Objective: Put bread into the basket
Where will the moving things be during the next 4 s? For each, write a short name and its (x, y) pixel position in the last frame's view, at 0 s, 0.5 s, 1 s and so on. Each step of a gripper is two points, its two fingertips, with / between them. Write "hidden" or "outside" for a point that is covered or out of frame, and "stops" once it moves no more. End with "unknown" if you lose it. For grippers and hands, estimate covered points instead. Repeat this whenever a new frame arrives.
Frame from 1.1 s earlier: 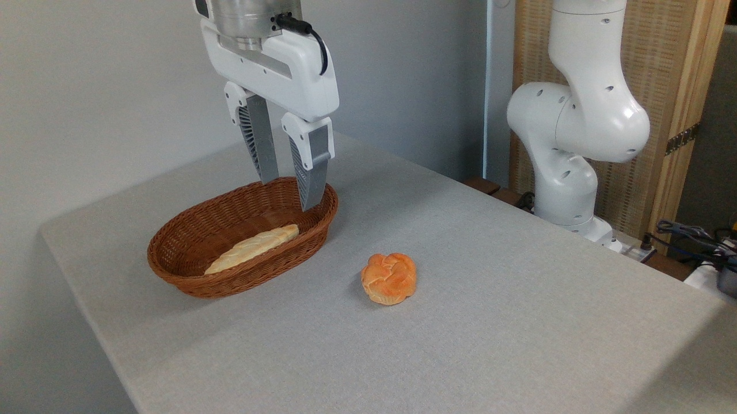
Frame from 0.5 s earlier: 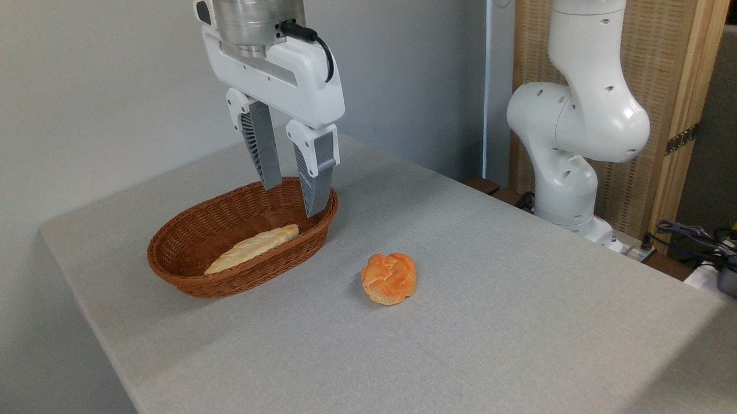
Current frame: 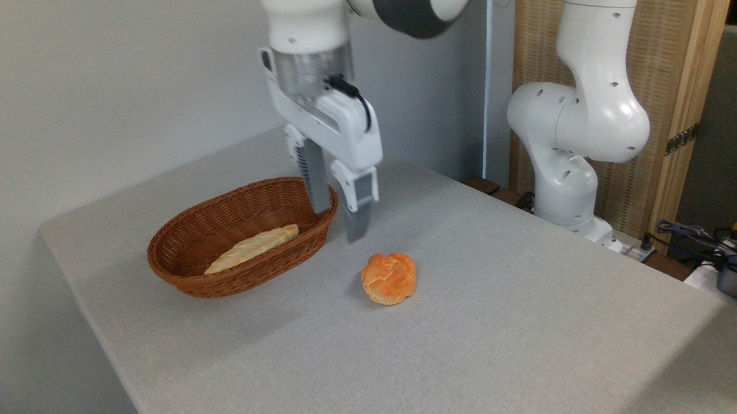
round orange bread roll: (389, 278) (389, 278) (391, 279) (393, 279) (349, 246) (293, 204) (268, 195) (265, 208) (261, 221)
white robot gripper with gray fingers: (320, 212)/(354, 240) (357, 259)/(385, 289) (364, 266)/(388, 292) (372, 272)/(391, 296) (330, 240)/(345, 260) (275, 198)/(288, 214) (253, 181)/(271, 198) (253, 180)/(281, 201) (252, 180)/(292, 205)

